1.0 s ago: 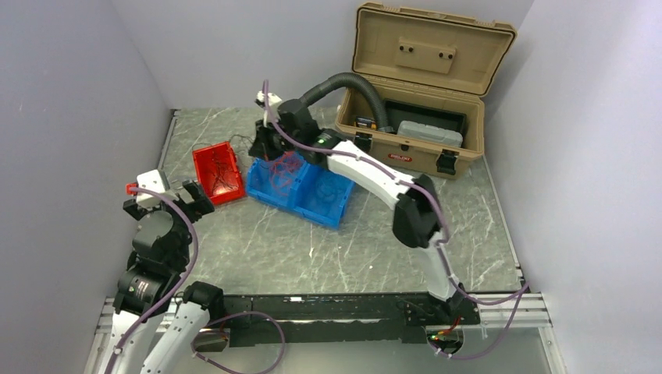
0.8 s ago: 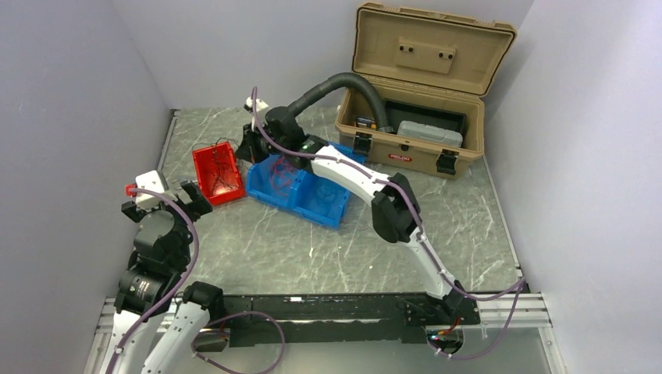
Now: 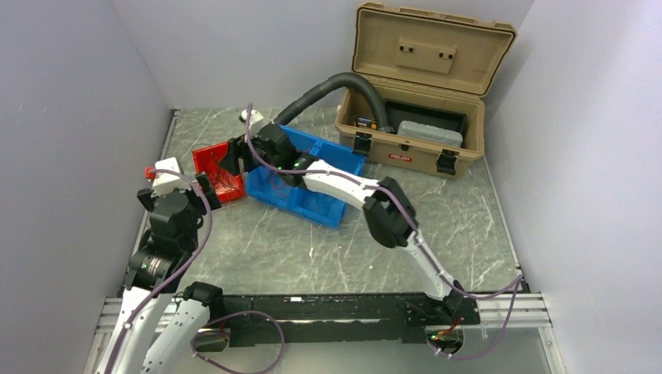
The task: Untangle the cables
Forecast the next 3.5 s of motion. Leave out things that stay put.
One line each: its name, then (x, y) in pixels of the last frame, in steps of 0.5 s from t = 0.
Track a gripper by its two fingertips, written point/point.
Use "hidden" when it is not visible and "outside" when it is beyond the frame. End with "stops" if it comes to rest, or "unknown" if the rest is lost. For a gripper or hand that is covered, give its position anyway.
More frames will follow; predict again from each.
red plastic bin: (218, 173) (218, 173) (218, 173) (217, 171) (214, 167) (211, 163) stops
thin black cable: (219, 174) (219, 174) (219, 175) (217, 173) (214, 169) (211, 164) stops
robot's left gripper: (171, 195)/(207, 184) (201, 187)/(222, 182) (201, 180)/(218, 169) (217, 170)/(217, 170) (217, 169)/(221, 166) (206, 156)/(230, 141) (225, 176)/(252, 168) (219, 207)/(246, 201)
robot's right gripper: (219, 164)/(235, 155) (312, 133)/(330, 128) (345, 160)/(364, 152) (350, 166)/(370, 159) (351, 172)/(372, 165) (363, 179)/(386, 174) (390, 178)/(417, 179) (401, 190)/(430, 191)

